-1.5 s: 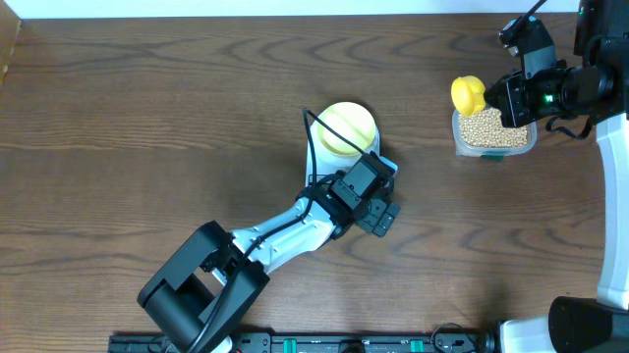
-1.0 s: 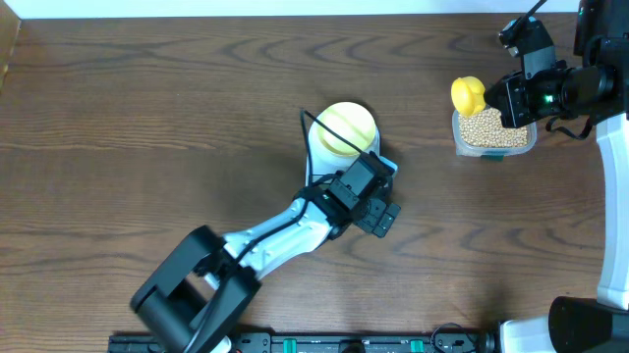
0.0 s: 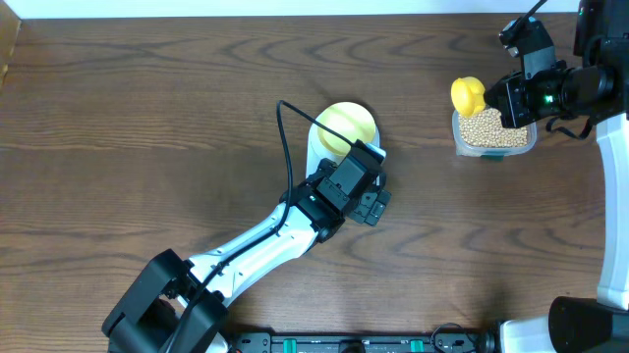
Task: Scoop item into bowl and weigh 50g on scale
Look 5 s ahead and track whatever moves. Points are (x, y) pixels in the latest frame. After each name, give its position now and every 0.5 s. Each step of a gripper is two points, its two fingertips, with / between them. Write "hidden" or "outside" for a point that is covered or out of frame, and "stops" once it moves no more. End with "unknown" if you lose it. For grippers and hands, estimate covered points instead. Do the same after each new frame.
robot's left gripper: (340, 172)/(380, 195) (333, 182)/(373, 205) (287, 171)/(332, 188) (269, 192)/(313, 216) (281, 180)/(322, 210) (239, 164)/(289, 183) (262, 175)/(302, 201) (269, 182)/(306, 213) (270, 182)/(307, 212) stops

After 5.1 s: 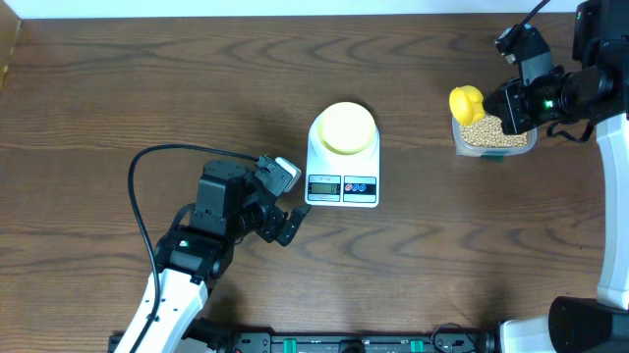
yellow plastic scoop: (471, 105) (484, 109) (497, 114) (510, 119) (521, 117) (533, 115) (528, 114) (524, 121) (518, 124) (507, 126) (510, 126)
robot's right gripper: (485, 104)/(485, 104) (481, 98)/(481, 98) (510, 83)/(510, 83) (522, 113)/(522, 113) (531, 103)/(531, 103) (538, 107)/(538, 107) (524, 110)/(524, 110) (526, 112)/(526, 112) (502, 121)/(502, 121) (502, 124)/(502, 124) (509, 125)/(509, 125)

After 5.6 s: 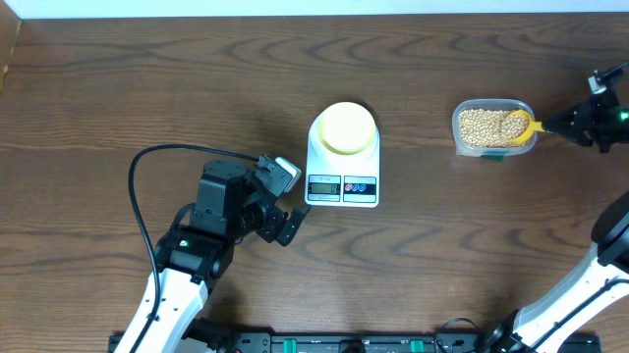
yellow plastic scoop: (524, 126) (526, 124) (518, 107) (462, 99) (429, 104) (395, 110) (368, 113) (365, 108) (363, 104) (360, 102) (357, 103)
robot's right gripper: (546, 124)/(546, 124) (557, 125)/(557, 125) (545, 108)/(545, 108) (476, 99)/(476, 99) (407, 90)/(407, 90) (378, 96)/(378, 96) (379, 97)/(379, 97) (370, 100)/(370, 100) (368, 94)/(368, 94) (365, 98)/(365, 98) (364, 98)/(364, 98)

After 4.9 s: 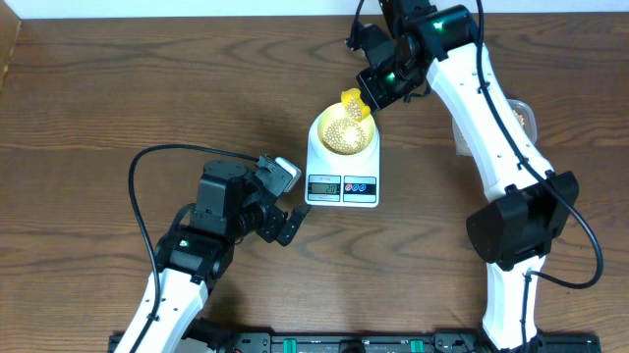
yellow plastic scoop: (358, 103) (355, 101) (353, 99) (402, 99) (463, 101) (524, 103) (524, 101) (515, 113) (504, 124) (501, 123) (511, 114)
robot's right gripper: (364, 98)/(364, 98) (359, 102)/(359, 102) (358, 96)/(358, 96) (439, 72)/(439, 72) (530, 86)/(530, 86) (533, 94)/(533, 94) (533, 91)/(533, 91) (521, 104)/(521, 104) (498, 117)/(498, 117) (518, 118)/(518, 118) (559, 116)/(559, 116)

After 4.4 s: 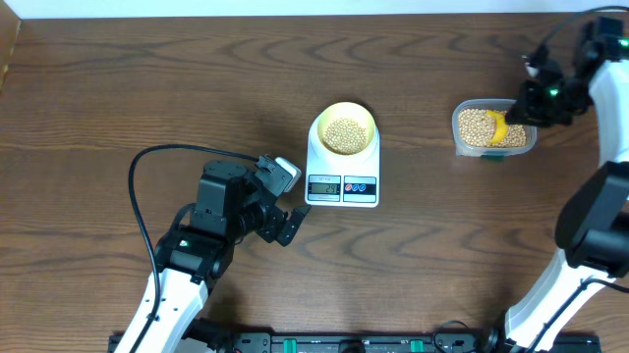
yellow plastic scoop: (499, 125) (509, 116) (518, 108) (457, 103) (378, 99) (353, 109) (351, 104) (354, 105) (417, 80) (516, 94) (516, 112)
robot's right gripper: (511, 118)/(511, 118) (553, 115)/(553, 115) (554, 110)/(554, 110) (474, 92)/(474, 92) (395, 94)/(395, 94) (365, 102)/(365, 102) (355, 102)/(355, 102) (354, 106)/(354, 106) (429, 65)/(429, 65) (542, 89)/(542, 89) (523, 103)/(523, 103)

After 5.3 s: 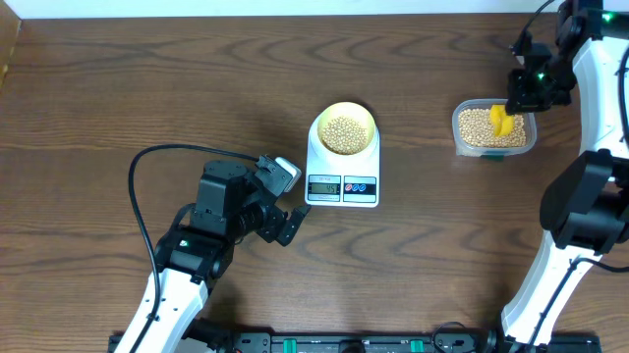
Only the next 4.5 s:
yellow plastic scoop: (503, 119) (515, 119) (525, 116) (523, 110) (452, 95) (382, 107) (358, 114) (356, 111) (353, 102) (352, 100)
robot's right gripper: (508, 109)/(508, 109) (507, 114)/(507, 114) (550, 111)/(550, 111) (550, 107)/(550, 107) (477, 92)/(477, 92) (401, 97)/(401, 97) (370, 102)/(370, 102) (363, 102)/(363, 102) (359, 93)/(359, 93) (359, 94)/(359, 94)

